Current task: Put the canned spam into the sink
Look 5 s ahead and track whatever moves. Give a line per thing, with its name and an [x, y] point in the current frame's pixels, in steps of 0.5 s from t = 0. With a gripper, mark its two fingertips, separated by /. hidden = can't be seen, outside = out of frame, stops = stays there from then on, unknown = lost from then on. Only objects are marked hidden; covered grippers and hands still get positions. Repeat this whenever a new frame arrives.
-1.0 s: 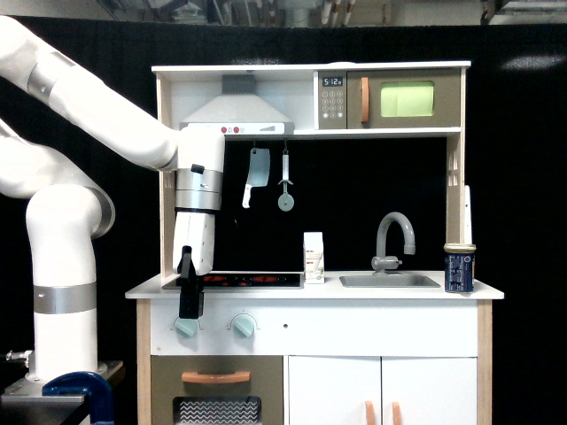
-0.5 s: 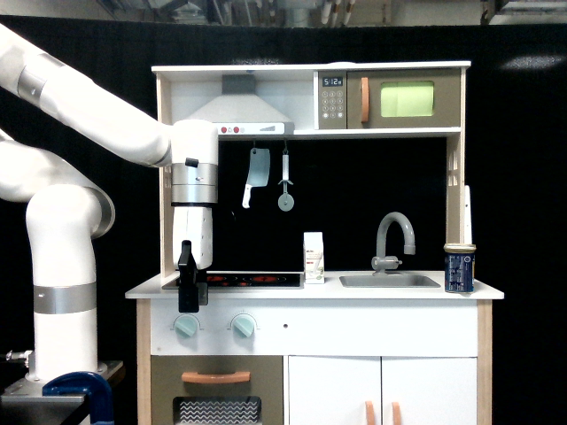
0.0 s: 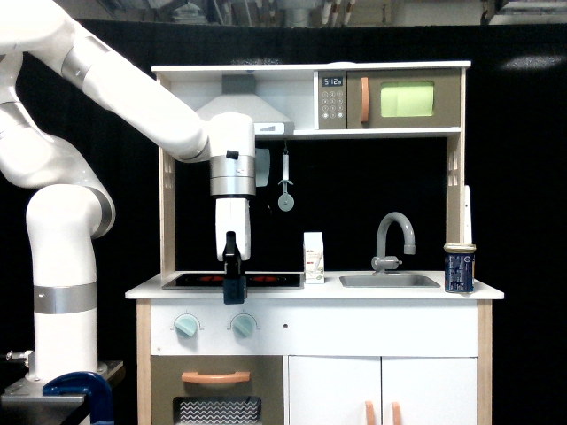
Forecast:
gripper: [237, 291]/[235, 296] [284, 267]/[298, 271] [325, 249]/[348, 253] [369, 241]/[408, 245] [401, 244]/[455, 251] [411, 246]/[469, 256] [415, 239]/[472, 248] [423, 236]/[479, 245] [428, 241]/[483, 251] [432, 244]/[485, 254] [435, 246]/[485, 256]

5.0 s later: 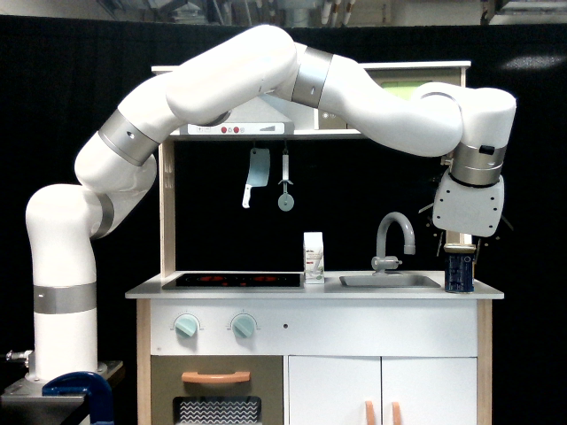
blue spam can: [460, 268] [460, 268] [457, 268] [457, 267] [441, 256] [404, 249] [370, 250] [366, 260] [370, 272] [374, 284] [374, 284]
gripper: [435, 246]/[485, 256] [436, 248]/[485, 258] [452, 257]/[464, 260] [457, 256]/[457, 256] [440, 246]/[440, 246] [406, 240]/[406, 240] [375, 243]/[375, 243] [367, 252]/[367, 252] [353, 253]/[383, 259] [346, 246]/[388, 254] [338, 234]/[382, 242]

